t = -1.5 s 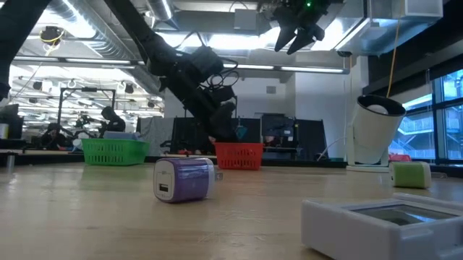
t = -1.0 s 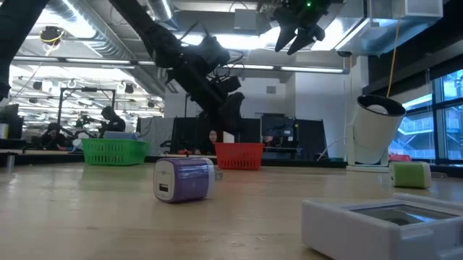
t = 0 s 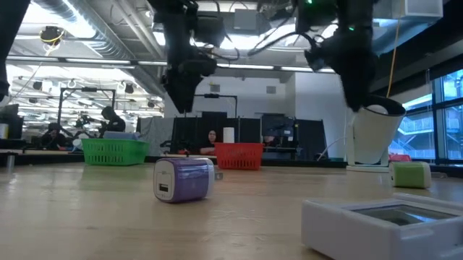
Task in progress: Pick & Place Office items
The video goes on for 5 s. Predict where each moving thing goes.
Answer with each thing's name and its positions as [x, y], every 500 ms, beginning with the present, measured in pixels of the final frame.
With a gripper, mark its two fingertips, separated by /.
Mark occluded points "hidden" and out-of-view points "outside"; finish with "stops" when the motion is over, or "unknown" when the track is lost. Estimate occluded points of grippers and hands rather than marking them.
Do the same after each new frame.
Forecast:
green USB charger: [410, 175] [410, 175] [410, 175] [405, 174] [392, 173] [380, 173] [379, 173] [378, 173] [356, 145] [328, 111] [273, 20]
robot's left gripper: [181, 113]/[188, 113] [180, 106]/[186, 106] [180, 106]/[186, 105] [181, 106]/[187, 105] [187, 105]/[194, 104] [187, 105]/[194, 104] [187, 105]/[193, 104] [187, 105]/[193, 104] [187, 105]/[193, 104] [194, 93]/[200, 93] [201, 89]/[207, 89]
robot's right gripper: [350, 107]/[356, 112] [392, 143]/[379, 151] [406, 159]/[387, 161] [429, 186]/[410, 184] [411, 184]/[405, 184] [406, 183]/[400, 183] [381, 172]/[378, 174] [371, 180]/[366, 178] [373, 181]/[370, 181] [343, 143]/[346, 146] [268, 24]/[272, 31]

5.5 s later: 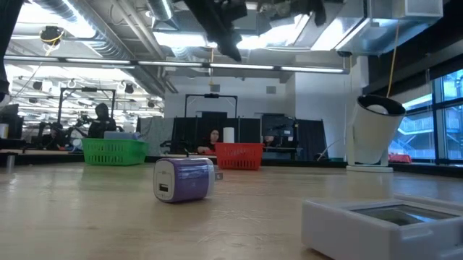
green USB charger: [271, 9] [265, 12] [268, 10] [268, 9] [268, 8] [268, 8] [268, 9] [229, 40] [166, 89] [130, 119] [117, 132]
robot's left gripper: [235, 55]/[239, 61] [249, 26]/[259, 30] [254, 25]/[263, 29] [255, 25]/[264, 28] [260, 25]/[264, 26] [260, 25]/[264, 26] [259, 27]/[264, 28] [237, 44]/[242, 44] [160, 88]/[166, 89] [119, 121]/[125, 125] [115, 133]/[123, 137]
robot's right gripper: [275, 3]/[279, 11] [270, 28]/[274, 37] [256, 26]/[257, 36] [254, 20]/[255, 31] [255, 17]/[255, 29] [255, 18]/[255, 30] [259, 19]/[260, 37] [271, 34]/[274, 57] [272, 41]/[276, 62] [274, 48]/[278, 69] [274, 49]/[278, 69]

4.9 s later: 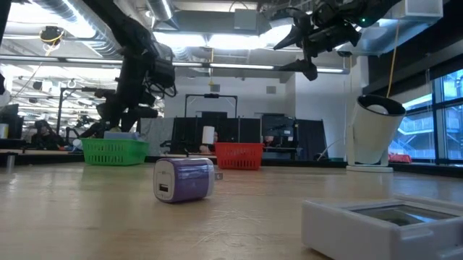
robot's left gripper: [114, 132]/[122, 136] [114, 131]/[126, 137] [128, 116]/[137, 121] [156, 97]/[165, 98] [163, 92]/[171, 91] [162, 84]/[173, 82] [154, 75]/[167, 70] [151, 70]/[165, 64] stops
robot's right gripper: [274, 49]/[278, 69] [274, 49]/[278, 69] [269, 44]/[273, 66] [252, 23]/[254, 49] [250, 9]/[253, 38] [329, 56]/[338, 72] [396, 88]/[415, 97] outside outside outside [433, 148]/[449, 155]

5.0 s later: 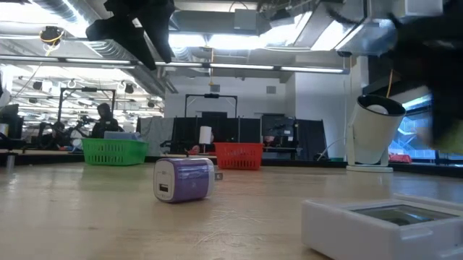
green USB charger: [445, 137] [279, 18] hidden hidden hidden hidden hidden hidden hidden hidden [147, 98]
robot's left gripper: [155, 70]/[168, 64] [159, 68]/[171, 63] [181, 50]/[192, 47] outside/[234, 2] outside outside outside outside outside [218, 40]/[226, 43] [136, 99]/[139, 103]
robot's right gripper: [433, 148]/[449, 155] [269, 24]/[277, 33] outside [242, 1]/[248, 14] outside/[241, 3] outside/[241, 3] outside/[241, 4] outside/[251, 5] outside/[286, 4] [298, 13]/[308, 28] [299, 14]/[309, 29]

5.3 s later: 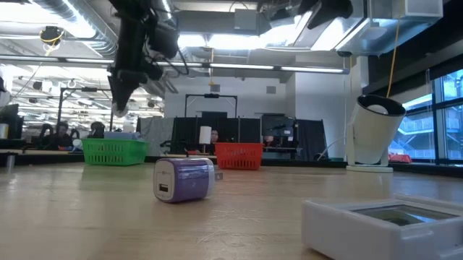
green USB charger: [119, 110] [115, 121] [111, 131] hidden hidden hidden hidden hidden hidden hidden hidden
purple USB charger: [184, 179] [184, 179] [184, 179] [184, 179] [184, 179] [184, 179] [184, 179] [184, 179] [185, 179] [186, 176] [190, 170]
robot's left gripper: [117, 106]/[120, 109] [110, 125]/[111, 128] [108, 127]/[108, 130] [109, 127]/[110, 131] [118, 116]/[121, 120] [165, 89]/[173, 86] [177, 88]/[195, 72] [176, 120]/[192, 104] [168, 170]/[192, 171] [173, 181]/[189, 183] [190, 160]/[201, 157]
robot's right gripper: [299, 16]/[309, 29] [299, 20]/[310, 31] [299, 20]/[310, 31] [299, 20]/[310, 31] [298, 20]/[310, 32] [297, 11]/[307, 27] [301, 2]/[309, 21] outside/[310, 15] stops

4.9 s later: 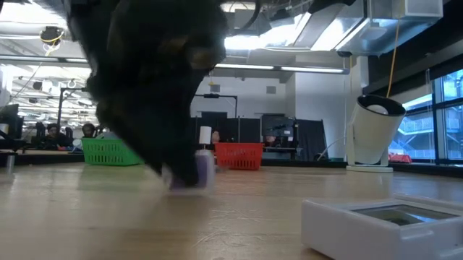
purple USB charger: [190, 170] hidden hidden hidden hidden [119, 86] [121, 116] [120, 127] [120, 130] stops
robot's left gripper: [178, 180]/[190, 180] [228, 13]/[238, 0] outside outside outside [124, 70]/[132, 72] [117, 125]/[126, 126] [113, 131]/[121, 133] [113, 132]/[123, 134] [142, 101]/[153, 98] [172, 74]/[181, 64]
robot's right gripper: outside/[311, 13] outside/[311, 14] outside/[312, 16] outside/[312, 16] [306, 21]/[315, 32] [289, 37]/[299, 46] [273, 27]/[284, 38] [267, 34]/[280, 46] [261, 36]/[272, 47] [260, 32]/[271, 47] [275, 16]/[275, 42]

